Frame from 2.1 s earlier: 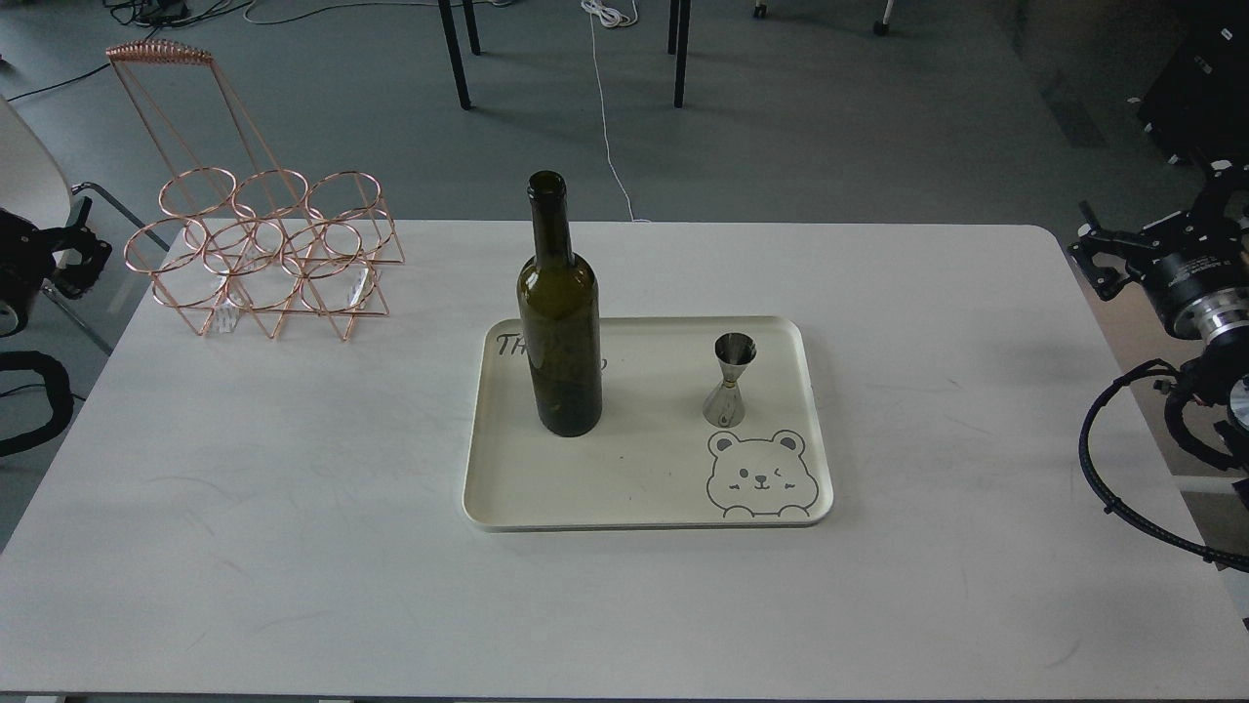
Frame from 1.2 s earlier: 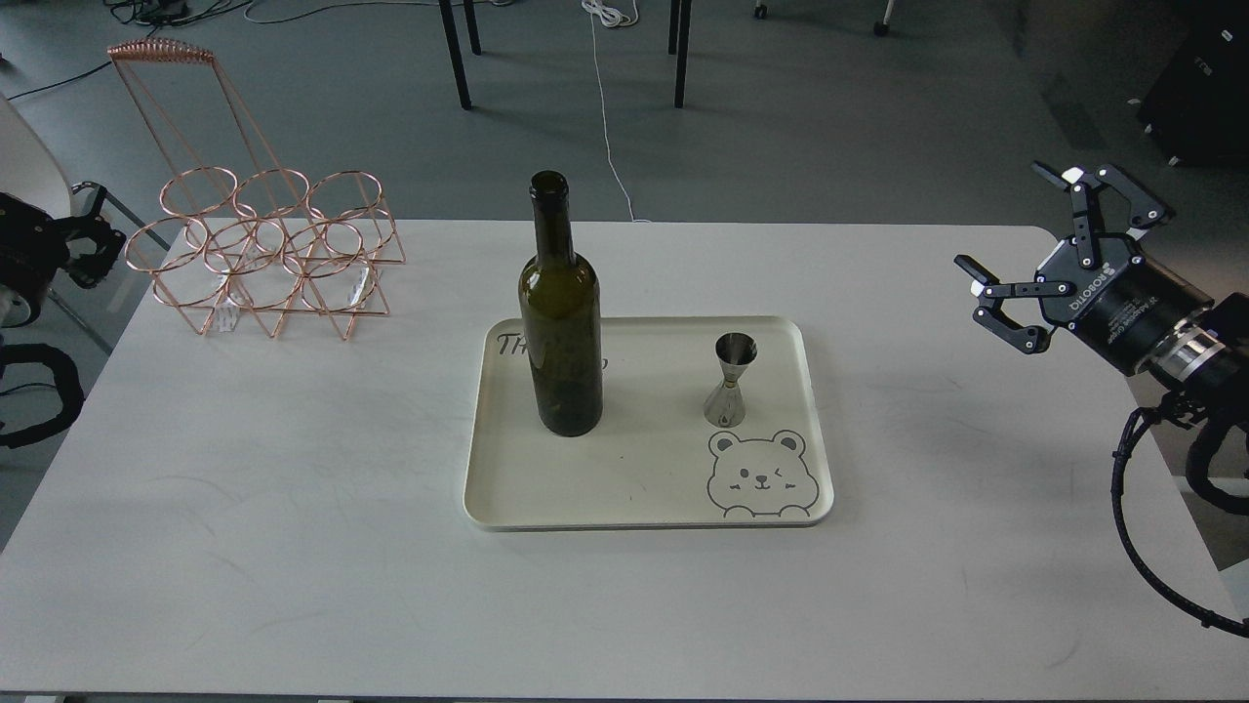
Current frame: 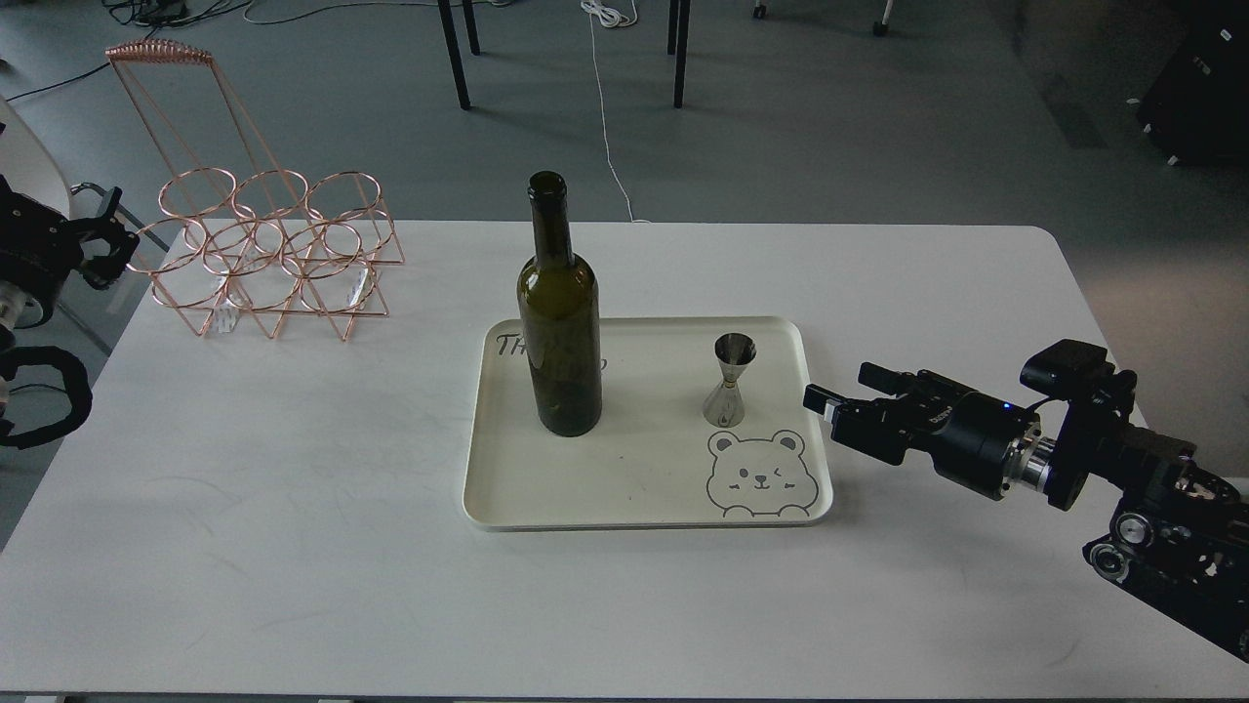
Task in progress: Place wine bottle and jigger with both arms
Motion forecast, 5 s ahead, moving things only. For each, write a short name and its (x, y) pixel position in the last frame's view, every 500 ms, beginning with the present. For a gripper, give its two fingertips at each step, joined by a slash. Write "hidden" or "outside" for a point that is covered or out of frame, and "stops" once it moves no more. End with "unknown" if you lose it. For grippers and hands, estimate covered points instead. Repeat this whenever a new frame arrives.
steel jigger: (730, 379) (730, 379) (730, 379) (730, 379) (722, 382) (722, 378) (764, 327) (884, 324) (1002, 351) (995, 374) (989, 379)
robot's left gripper: (8, 138)/(115, 192) (10, 134)/(118, 189) (6, 122)/(115, 177) (9, 119)/(117, 175) (10, 120)/(117, 177) (7, 115)/(116, 172) (8, 110)/(117, 167) (15, 109)/(122, 168) (15, 103)/(123, 163) (12, 85)/(121, 147) (10, 83)/(119, 146)
robot's right gripper: (810, 395)/(859, 377) (756, 381)/(794, 356) (720, 382)/(755, 355) (719, 391)/(739, 375) (709, 385)/(720, 375) (715, 378)/(717, 377) (746, 332)/(747, 331) (916, 265)/(918, 264) (993, 353)/(997, 352) (980, 373)/(998, 369) (973, 375)/(1003, 369)

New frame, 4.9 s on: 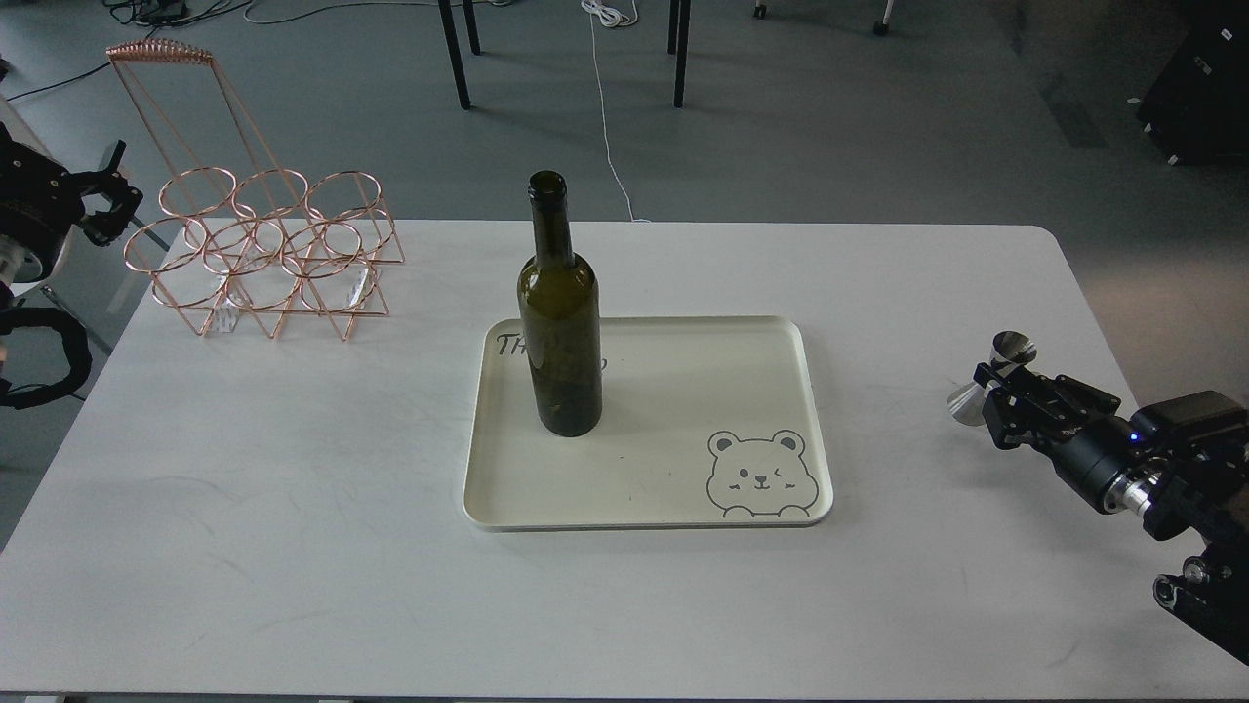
robot's left gripper: (10, 83)/(119, 146) (6, 81)/(116, 144) outside/(111, 141) outside/(87, 125) (64, 10)/(136, 113) (359, 138)/(349, 203) (504, 291)/(452, 261) (557, 298)/(503, 246) (580, 263)/(523, 215) (607, 253)/(556, 213) (593, 239)/(563, 215)
robot's right gripper: (975, 374)/(1002, 369) (970, 407)/(1026, 394) (1064, 363)/(1132, 355) (1203, 66)/(1244, 107) (1207, 13)/(1172, 99) outside/(1201, 119) outside/(1186, 168) outside/(1189, 165) outside/(1190, 170) outside/(1192, 171) outside/(1200, 168)

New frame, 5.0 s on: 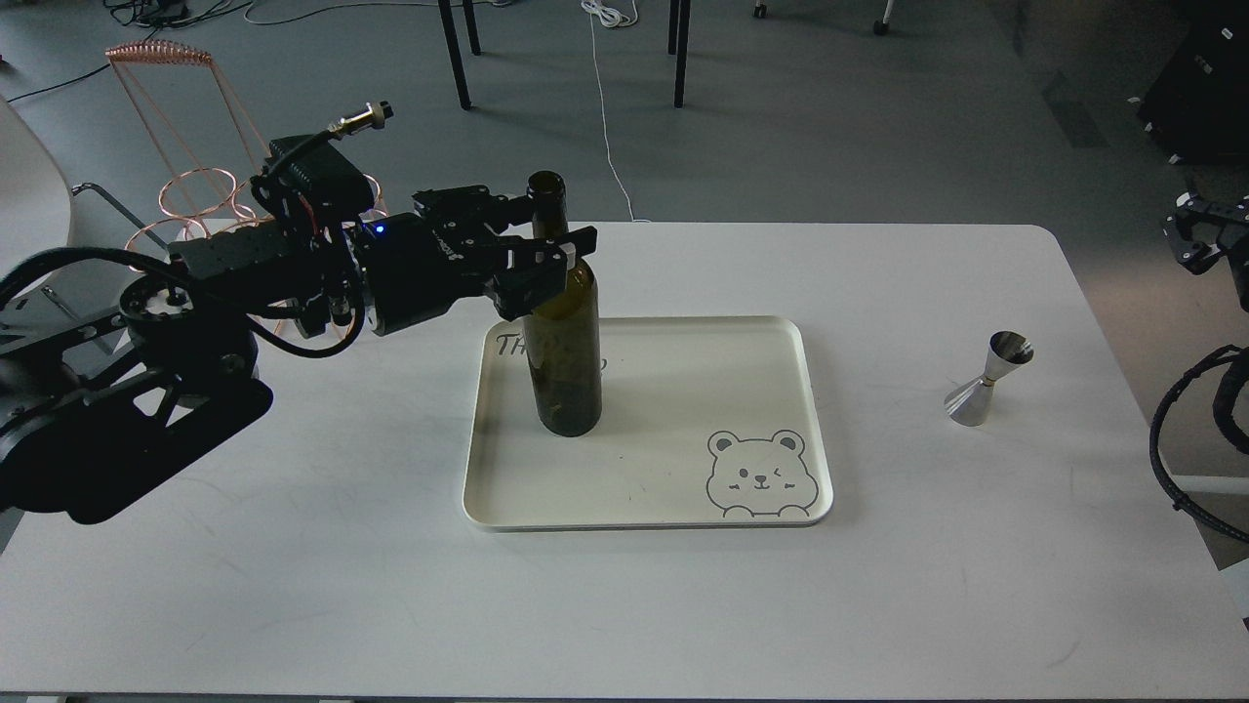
dark green wine bottle: (560, 316) (558, 316) (548, 279) (379, 139) (269, 118) (273, 134) (275, 141) (288, 162) (292, 175) (305, 208) (304, 211)
robot's left gripper: (594, 239)/(564, 215) (583, 230)/(567, 216) (559, 171)/(552, 165) (367, 4)/outside outside (249, 8)/(239, 5) (259, 26)/(248, 22) (277, 50)/(259, 44) (287, 69)/(263, 62) (293, 74)/(256, 62) (307, 43)/(230, 31)
robot's right gripper: outside/(1200, 168) outside/(1204, 171) outside/(1212, 174) outside/(1217, 167) outside/(1218, 166) outside/(1215, 170) outside/(1215, 171) outside/(1215, 173) outside/(1230, 171) stops

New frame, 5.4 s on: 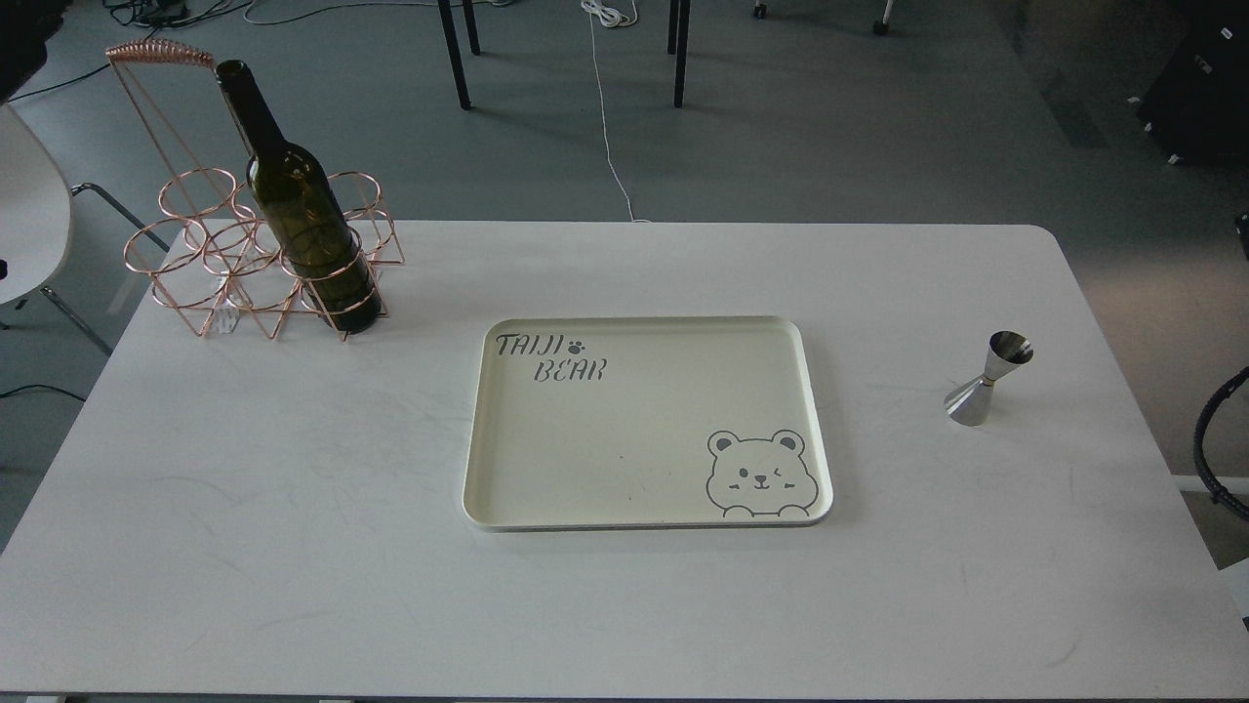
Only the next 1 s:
robot's left gripper: outside outside/(24, 51) outside/(107, 142)
robot's right gripper: outside outside outside/(1216, 189)

